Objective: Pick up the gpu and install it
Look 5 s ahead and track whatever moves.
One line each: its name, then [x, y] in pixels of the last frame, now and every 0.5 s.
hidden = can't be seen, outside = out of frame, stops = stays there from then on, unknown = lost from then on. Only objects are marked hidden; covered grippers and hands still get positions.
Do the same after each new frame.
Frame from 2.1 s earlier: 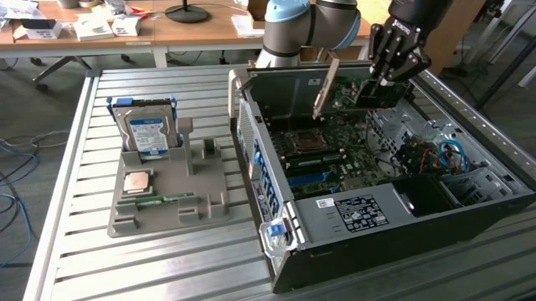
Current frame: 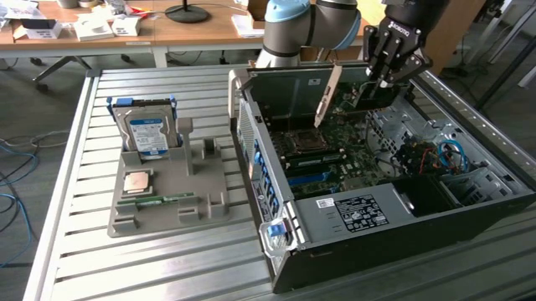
green graphics card: [363, 93] [362, 93] [361, 94] [359, 94] [358, 93] [357, 93] [354, 93] stops

